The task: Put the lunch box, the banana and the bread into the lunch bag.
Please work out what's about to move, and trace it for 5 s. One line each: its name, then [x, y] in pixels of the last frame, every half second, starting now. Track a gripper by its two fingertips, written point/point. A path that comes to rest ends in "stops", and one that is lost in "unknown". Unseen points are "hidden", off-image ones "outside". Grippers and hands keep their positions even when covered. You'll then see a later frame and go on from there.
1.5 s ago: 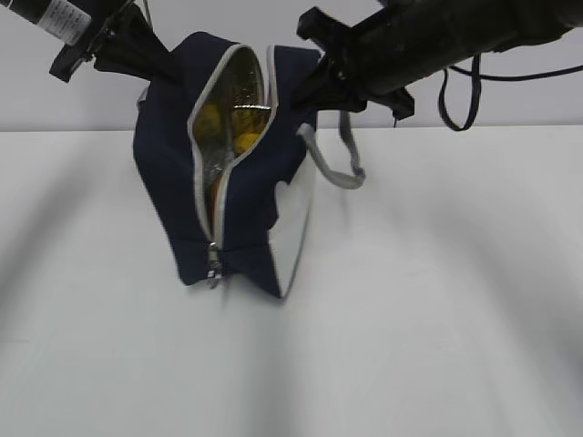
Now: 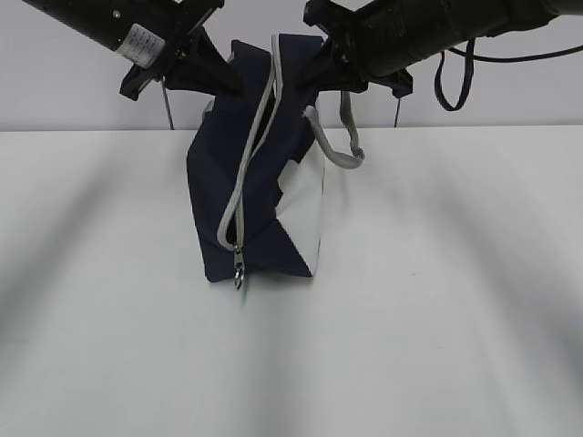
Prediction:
navy lunch bag: [260, 167] [265, 173] [270, 179] stops
robot's left gripper: [242, 91]/[242, 91] [240, 93]/[240, 93] [214, 105]/[236, 89] [171, 90]/[199, 74] [140, 71]/[171, 57] [90, 74]/[124, 62] [63, 95]/[99, 83] stops
robot's right gripper: [305, 84]/[305, 84] [301, 92]/[301, 92] [289, 98]/[314, 111] [306, 98]/[335, 106] [322, 56]/[360, 48] [310, 40]/[354, 24] [359, 143]/[400, 119] [340, 219]/[376, 195] [300, 273]/[325, 249] [269, 319]/[290, 292] [255, 307]/[273, 287]

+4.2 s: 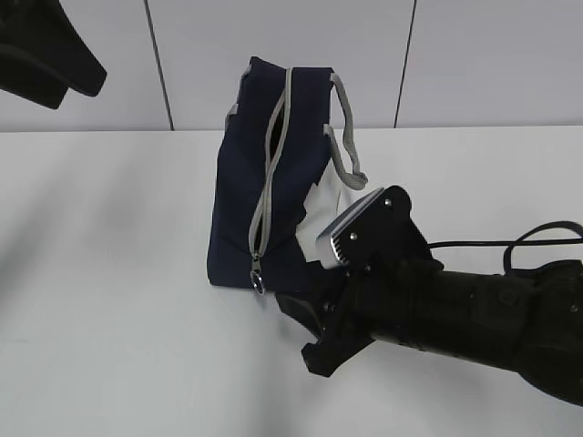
robot's right gripper: [282, 301]/[304, 276] [259, 317]/[279, 293] [252, 300]/[267, 285] [259, 289]/[259, 289] [259, 292]/[259, 292] [263, 297]/[263, 297] [259, 262]/[259, 262] [258, 227]/[258, 227] [254, 212]/[254, 212] [256, 182]/[256, 182] [266, 102]/[266, 102]

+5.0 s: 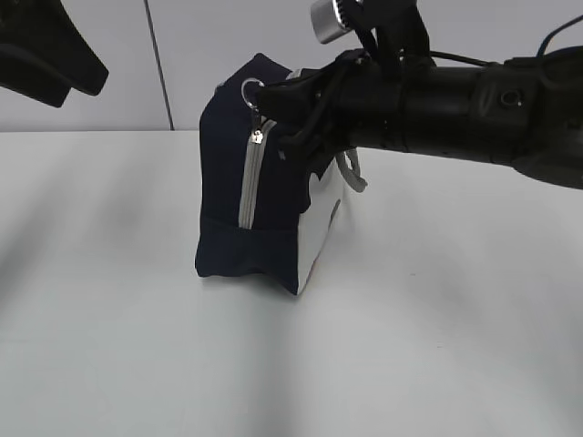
robot's left gripper: [69, 95]/[100, 85] [76, 80]/[106, 71] [144, 98]/[168, 90] [187, 108]/[207, 102] [204, 119]/[219, 114] [215, 123]/[216, 123] [218, 123]/[218, 123] [220, 124]/[220, 124] [215, 134]/[215, 134] [215, 138]/[215, 138] [215, 143]/[215, 143]
robot's right gripper: [267, 98]/[267, 98] [274, 61]/[274, 61] [269, 40]/[269, 40] [276, 28]/[276, 28] [267, 44]/[267, 44] [270, 46]/[270, 46] [273, 29]/[273, 29] [288, 11]/[288, 11] [290, 16]/[290, 16] [291, 22]/[291, 22] [284, 57]/[284, 57]

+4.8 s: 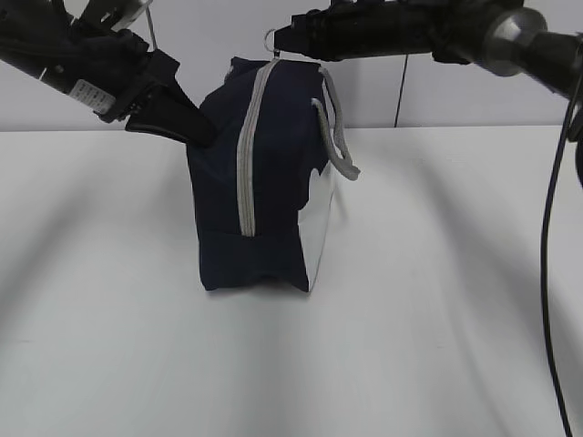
robot's left gripper: [214, 140]/[215, 140] [215, 146]/[216, 146] [200, 125]/[208, 122] [181, 59]/[210, 44] [213, 60]/[233, 46] [236, 70]/[250, 61] [242, 69]/[243, 69] [244, 58]/[245, 57] [249, 65]/[250, 64] stops
robot's right gripper: [285, 39]/[285, 39] [291, 76]/[291, 76] [281, 39]/[281, 39] [282, 39]/[282, 39] [282, 39]/[282, 39] [282, 39]/[282, 39] [282, 39]/[282, 39] [288, 37]/[288, 37] [286, 68]/[286, 68] [286, 92]/[286, 92] [286, 97]/[287, 98]

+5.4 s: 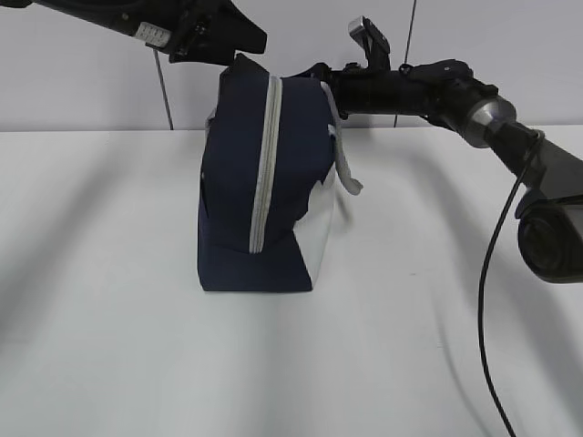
robot's left gripper: [240, 58]/[264, 47] [232, 67]/[257, 58] [221, 72]/[247, 65] [137, 47]/[175, 38] [38, 78]/[87, 68] outside outside stops
robot's right gripper: [288, 87]/[308, 96] [283, 71]/[305, 77] [296, 31]/[318, 44] outside outside/[457, 6] [435, 12]/[484, 24] [393, 67]/[445, 71] [404, 94]/[464, 77] [412, 183]/[468, 158] [448, 196]/[507, 166] outside

